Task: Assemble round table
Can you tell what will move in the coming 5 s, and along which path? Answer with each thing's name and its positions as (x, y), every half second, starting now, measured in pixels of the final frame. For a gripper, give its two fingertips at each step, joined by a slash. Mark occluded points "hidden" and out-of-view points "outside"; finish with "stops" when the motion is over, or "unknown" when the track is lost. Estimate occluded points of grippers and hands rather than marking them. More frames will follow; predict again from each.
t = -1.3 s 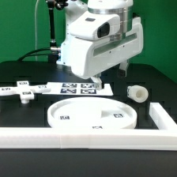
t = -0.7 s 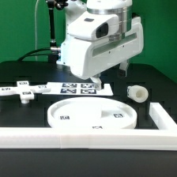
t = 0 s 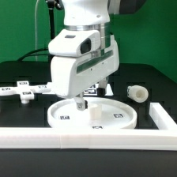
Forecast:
white round tabletop: (92, 115) (92, 115) (92, 115) (94, 115) (103, 116) (111, 117) stops
gripper: (84, 109)/(99, 97) (83, 115)/(99, 103) (83, 118)/(97, 107) (85, 117)/(95, 109) (94, 117)/(103, 109) (104, 118)/(113, 110) (101, 120)/(115, 109) (89, 97)/(109, 89) (98, 88)/(120, 83) (103, 85)/(130, 84) (119, 86)/(145, 86)

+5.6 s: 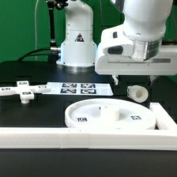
white cylindrical table leg: (137, 94) (137, 94) (137, 94) (137, 94) (135, 94) (132, 75) (132, 74) (132, 75) (131, 75) (126, 78) (116, 84)
gripper: (122, 84)/(147, 85) (123, 86)/(147, 86) (126, 93)/(151, 94) (124, 97)/(148, 98) (129, 98)/(144, 98) (123, 80)/(139, 78) (125, 75)/(141, 73) (125, 74)/(142, 70) (123, 77)/(141, 74) (118, 74)/(137, 71) (108, 77)/(126, 76)

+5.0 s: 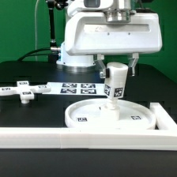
white cylindrical table leg: (116, 84) (110, 87) (111, 86) (112, 86) (114, 89) (112, 91) (109, 93) (111, 94) stops
gripper: (108, 77)/(126, 76) (102, 79)/(120, 79) (103, 79)/(121, 79) (104, 79)/(122, 78) (107, 82)/(125, 81) (106, 85)/(123, 84) (105, 85)/(122, 84) (97, 83)/(125, 82) (94, 73)/(123, 72) (98, 78)/(126, 74) (100, 79)/(128, 75)

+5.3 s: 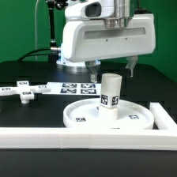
gripper: (98, 82)/(124, 78) (97, 85)/(122, 81) (101, 86)/(118, 83) (102, 86)/(117, 83) (101, 85)/(120, 84) (103, 84)/(120, 85) (107, 84)/(116, 86) (108, 84)/(112, 87) (114, 84)/(113, 88) (113, 83)/(120, 88) (104, 85)/(121, 88)

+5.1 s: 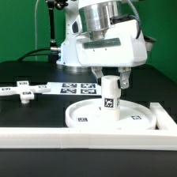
gripper: (103, 86)/(122, 88) (103, 86)/(133, 85) (102, 87)/(133, 84) (106, 88)/(131, 84) (107, 89)/(125, 84) (117, 89)/(120, 85) (118, 90)/(112, 85) (122, 91)/(106, 86) (118, 94)/(105, 89) (115, 94)/(106, 90) (112, 94)/(113, 90)

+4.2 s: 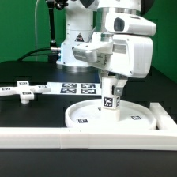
gripper: (115, 94)/(106, 90) (114, 94)/(107, 90) (110, 94)/(116, 90) (107, 94)/(117, 91) (99, 93)/(117, 92) (101, 93)/(120, 93) (104, 92)/(119, 94) (109, 91)/(117, 95) (112, 91)/(114, 95) (112, 89)/(124, 95) (104, 90)/(128, 93)

